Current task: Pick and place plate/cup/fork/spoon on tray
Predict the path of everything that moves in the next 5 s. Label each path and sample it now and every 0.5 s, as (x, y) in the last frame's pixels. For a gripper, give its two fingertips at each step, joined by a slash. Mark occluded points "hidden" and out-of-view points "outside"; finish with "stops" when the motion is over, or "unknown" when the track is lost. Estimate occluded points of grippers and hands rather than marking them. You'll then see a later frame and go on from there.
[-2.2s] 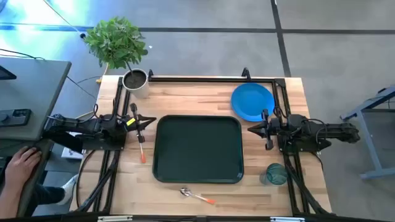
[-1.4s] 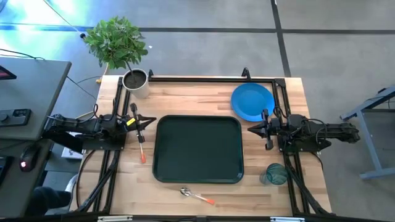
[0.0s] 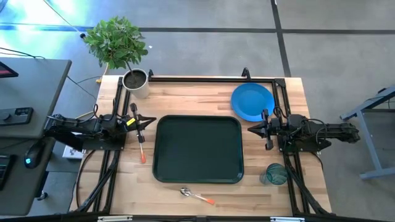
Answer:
robot's left gripper: (156, 119)/(156, 119) (156, 118)/(156, 119) (154, 116)/(154, 116) (153, 115)/(153, 115) (149, 109)/(149, 109) (152, 100)/(152, 100) (154, 97)/(154, 97) (166, 93)/(168, 94) (187, 87)/(191, 90) (186, 84)/(191, 88) (183, 85)/(187, 89)
robot's right gripper: (248, 130)/(248, 130) (248, 130)/(248, 130) (248, 130)/(248, 130) (251, 111)/(251, 111) (264, 94)/(264, 94) (257, 89)/(260, 88) (249, 84)/(255, 81) (242, 88)/(248, 84) (242, 93)/(248, 91) (241, 108)/(246, 108) (249, 124)/(255, 126)

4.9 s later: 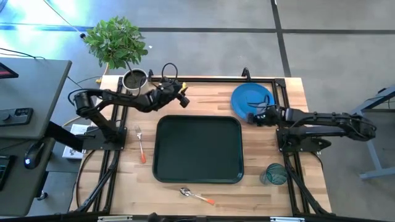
blue plate: (252, 102) (252, 102) (252, 101) (251, 101) (251, 101) (251, 101) (248, 101) (245, 101) (241, 100) (229, 109) (218, 117)
robot's left gripper: (183, 83)/(187, 87) (184, 86)/(187, 90) (184, 88)/(187, 92) (182, 90)/(186, 94) (182, 90)/(186, 94) (183, 90)/(186, 94) (183, 91)/(187, 95) (184, 90)/(187, 94) (186, 90)/(189, 95) (187, 91)/(191, 95) (194, 94)/(197, 100)
robot's right gripper: (244, 120)/(250, 121) (254, 125)/(260, 127) (253, 120)/(259, 123) (252, 125)/(258, 127) (255, 119)/(261, 122) (258, 115)/(264, 119) (258, 113)/(263, 117) (259, 112)/(261, 114) (257, 107)/(257, 107) (255, 93)/(255, 93) (237, 102)/(237, 102)

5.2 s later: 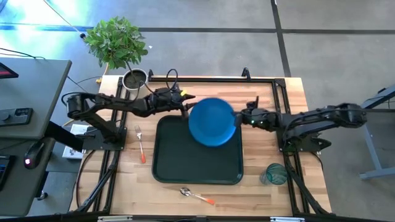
blue plate: (212, 121) (206, 142) (205, 146) (203, 145) stops
robot's left gripper: (195, 97)/(197, 102) (201, 121)/(202, 127) (191, 143)/(191, 150) (185, 130)/(187, 136) (181, 134)/(182, 140) (175, 132)/(176, 138) (151, 123)/(153, 128) (141, 120)/(145, 124) (144, 134)/(149, 136) (138, 141)/(143, 143) (138, 142)/(142, 143)
robot's right gripper: (230, 113)/(230, 113) (221, 131)/(221, 131) (219, 135)/(219, 135) (218, 131)/(218, 131) (215, 133)/(219, 130) (215, 132)/(219, 128) (216, 141)/(220, 137) (215, 140)/(219, 135) (217, 139)/(220, 133) stops

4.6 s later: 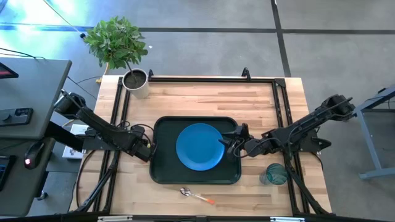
robot's left gripper: (137, 141)/(143, 143) (139, 142)/(143, 143) (142, 138)/(142, 138) (143, 133)/(145, 134) (141, 138)/(143, 140) (148, 135)/(149, 136) (160, 141)/(161, 142) (160, 139)/(160, 140) (161, 132)/(162, 133) (162, 127)/(162, 129) (162, 127)/(162, 128)
robot's right gripper: (219, 140)/(222, 135) (218, 140)/(222, 135) (217, 141)/(221, 136) (217, 142)/(221, 137) (217, 142)/(221, 137) (213, 166)/(214, 160) (204, 187)/(204, 183) (197, 197)/(197, 193) (195, 199)/(196, 195) (202, 192)/(203, 189) (208, 190)/(208, 186)

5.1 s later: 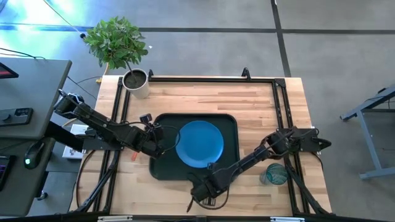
blue plate: (199, 144) (197, 136) stops
dark green tray: (194, 147) (193, 139) stops
orange-handled spoon: hidden hidden hidden (206, 178) (205, 165) (208, 143) (206, 136) (204, 132) (201, 133) (185, 136) (162, 139)
robot's left gripper: (162, 127)/(162, 128) (162, 128)/(162, 129) (162, 127)/(163, 128) (162, 128)/(163, 129) (162, 132)/(163, 133) (176, 119)/(179, 122) (194, 124)/(196, 132) (195, 123)/(197, 130) (196, 125)/(196, 127) (182, 123)/(182, 123) (160, 130)/(160, 130)
robot's right gripper: (207, 185)/(207, 182) (208, 181)/(209, 177) (209, 179)/(209, 175) (210, 177)/(210, 176) (202, 171)/(202, 170) (208, 135)/(208, 135) (208, 136)/(208, 136) (205, 132)/(205, 132) (205, 132)/(205, 132) (200, 140)/(202, 137) (201, 149)/(204, 144)

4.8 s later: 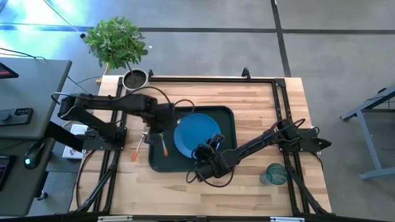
orange-handled fork: (140, 142) (140, 142) (140, 142) (140, 142) (140, 142) (140, 143) (140, 144) (140, 144) (139, 145) (139, 146) (140, 150)
robot's left gripper: (162, 130)/(162, 130) (158, 128)/(158, 128) (162, 129)/(161, 130) (163, 122)/(162, 125) (166, 115)/(165, 119) (151, 116)/(150, 121) (148, 119)/(147, 124) (148, 126)/(147, 130) (148, 125)/(147, 129) (143, 128)/(143, 132) (145, 134)/(145, 135)

